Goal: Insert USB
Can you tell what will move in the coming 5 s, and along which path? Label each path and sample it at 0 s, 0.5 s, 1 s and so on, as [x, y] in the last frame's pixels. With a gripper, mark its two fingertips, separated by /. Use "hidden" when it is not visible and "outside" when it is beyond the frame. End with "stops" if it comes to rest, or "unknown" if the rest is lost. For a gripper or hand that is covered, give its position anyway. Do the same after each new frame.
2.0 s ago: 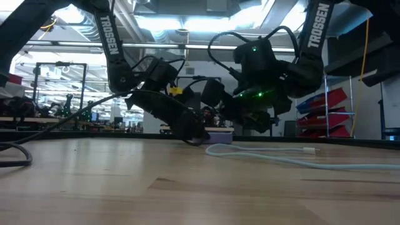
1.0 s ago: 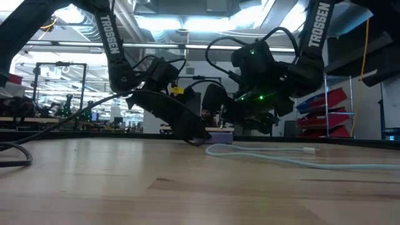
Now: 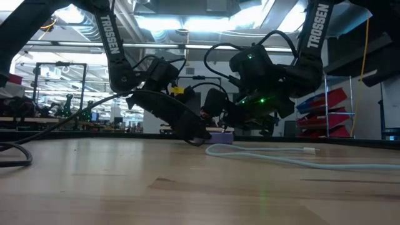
black USB cable: [132, 101] [132, 101] [131, 101] [131, 101] [131, 101] [131, 101] [130, 101] [130, 101] [128, 102] [125, 103] [123, 103]
purple power bank: [214, 138] [214, 138] [214, 138] [213, 138] [212, 138] [210, 138] [210, 138] [210, 138] [207, 138] [205, 138] [203, 138]
robot's left gripper: [204, 132]/[210, 138] [204, 132]/[210, 137] [204, 132]/[210, 137] [203, 132]/[209, 139] [204, 132]/[210, 138] [204, 132]/[210, 138] [204, 132]/[210, 138] [204, 132]/[210, 138] [201, 126]/[208, 130] [185, 118]/[194, 117] [161, 108]/[176, 106]
robot's right gripper: [225, 124]/[225, 124] [225, 124]/[225, 124] [221, 125]/[221, 125] [218, 127]/[218, 127] [218, 132]/[218, 132] [216, 134]/[216, 134] [214, 121]/[220, 123] [211, 114]/[219, 116] [217, 99]/[225, 101] [245, 113]/[258, 110] [255, 119]/[267, 115]

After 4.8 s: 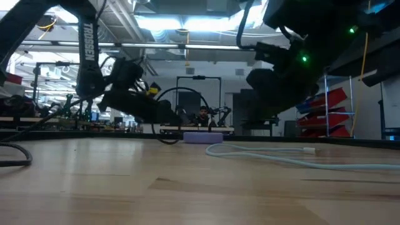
light blue USB cable: [300, 161] [300, 161] [300, 161] [300, 161] [300, 161] [300, 161] [299, 161] [294, 162] [286, 161] stops
robot's left gripper: [170, 121]/[182, 121] [144, 116]/[163, 114] [134, 94]/[158, 91] [170, 22]/[177, 3] [270, 51]/[302, 23] [394, 52]/outside outside outside outside outside outside
robot's right gripper: [253, 122]/[265, 119] [261, 123]/[267, 116] [265, 106]/[265, 99] [306, 75]/[289, 76] outside outside outside outside outside outside outside

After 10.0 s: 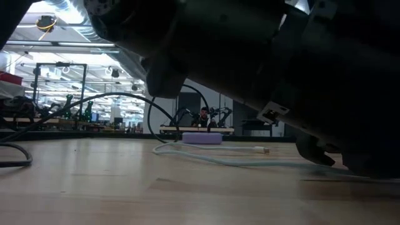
robot's right gripper: outside outside outside [398, 69]/[398, 69] outside outside outside outside outside outside outside

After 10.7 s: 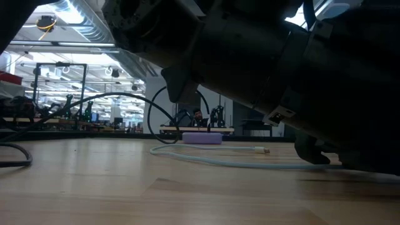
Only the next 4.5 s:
robot's left gripper: outside outside outside outside outside outside outside [336, 14]/outside outside outside
robot's right gripper: outside outside outside outside outside outside/[394, 117] outside [391, 78]/[377, 87] outside outside

